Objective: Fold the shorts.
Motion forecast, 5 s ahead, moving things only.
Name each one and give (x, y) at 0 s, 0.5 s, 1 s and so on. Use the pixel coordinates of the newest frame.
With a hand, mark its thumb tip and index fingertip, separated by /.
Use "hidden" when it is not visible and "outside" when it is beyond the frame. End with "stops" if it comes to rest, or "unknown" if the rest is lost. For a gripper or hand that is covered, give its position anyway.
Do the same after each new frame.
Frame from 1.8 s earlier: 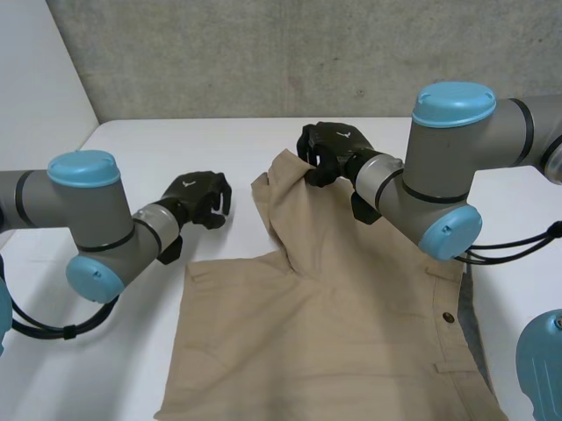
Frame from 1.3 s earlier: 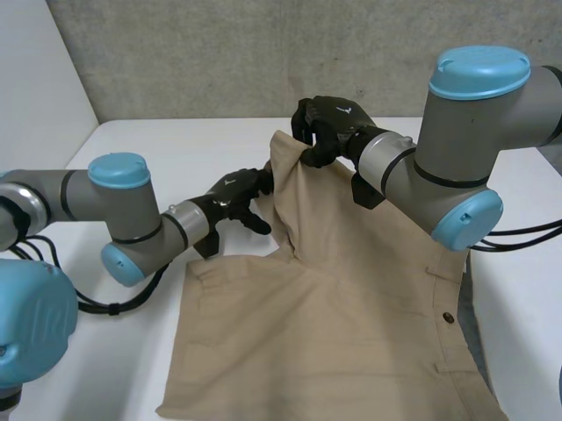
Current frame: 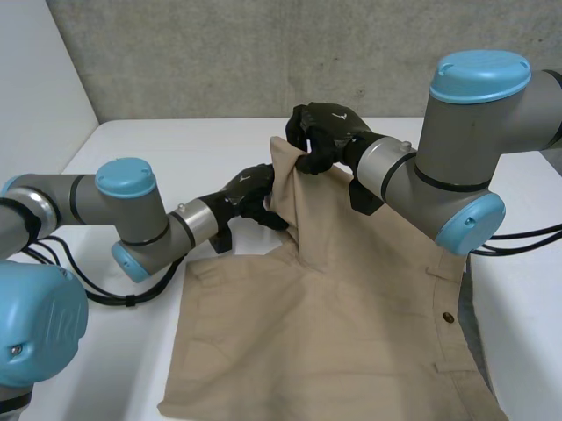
left robot hand: (285, 225)/(284, 195) (247, 241)/(250, 216) (212, 269)/(211, 231) (219, 189)/(232, 140) (264, 220)/(276, 178) (252, 207)/(267, 159) (240, 194)/(259, 140) (247, 199)/(270, 145) (253, 202)/(271, 152) (224, 176)/(239, 121) (201, 242)/(226, 176)
right robot hand: (299, 165)/(298, 150) (294, 179)/(291, 164) (278, 220)/(263, 173) (333, 178)/(307, 103) (380, 263)/(353, 196) (408, 273)/(380, 202) (435, 283)/(407, 208) (450, 290)/(421, 214) (448, 293)/(419, 218) (448, 293)/(419, 216) (450, 337)/(403, 255)

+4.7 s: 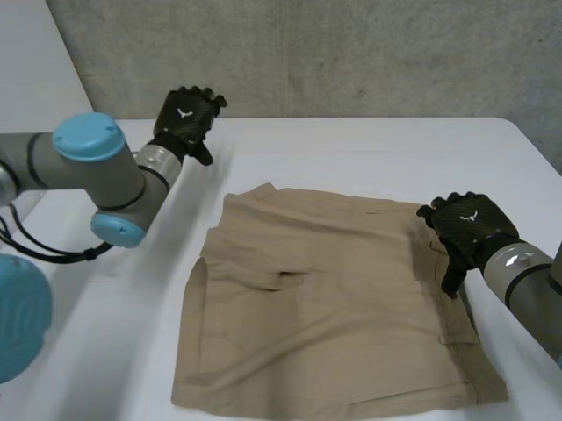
khaki shorts: (329, 304) (329, 304) (329, 302) (329, 294) (330, 288) (332, 282) (333, 274) (334, 265) (334, 246) (344, 223) (341, 225)
left robot hand: (209, 163)/(225, 105) (196, 294)/(227, 223) (193, 391)/(230, 316) (194, 387)/(229, 317) (195, 378)/(219, 330) (196, 358)/(212, 325) (195, 323)/(209, 294) (194, 287)/(206, 263) (213, 203)/(222, 181) (250, 181)/(263, 155) (249, 154)/(274, 76)
right robot hand: (448, 292)/(419, 214) (451, 367)/(392, 282) (464, 402)/(414, 338) (453, 349)/(431, 320) (450, 333)/(432, 308) (453, 315)/(438, 293) (464, 294)/(451, 273) (476, 274)/(464, 253) (462, 215)/(454, 196) (440, 196)/(430, 175) (448, 182)/(435, 111)

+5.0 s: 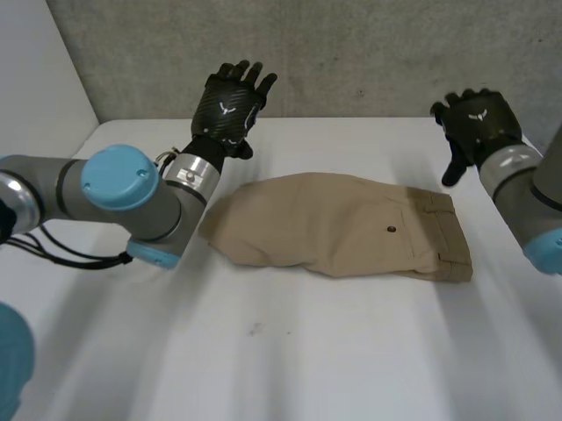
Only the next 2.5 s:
khaki shorts: (341, 225) (338, 224) (334, 231) (329, 238) (324, 245) (320, 252)
left robot hand: (249, 154)/(274, 76) (237, 228)/(256, 167) (245, 240)/(264, 178) (254, 252)/(271, 189) (262, 264)/(278, 200) (271, 276)/(285, 210)
right robot hand: (448, 182)/(435, 111) (457, 261)/(450, 239) (435, 263)/(426, 233) (413, 264)/(401, 227) (391, 266)/(377, 220) (370, 267)/(352, 214)

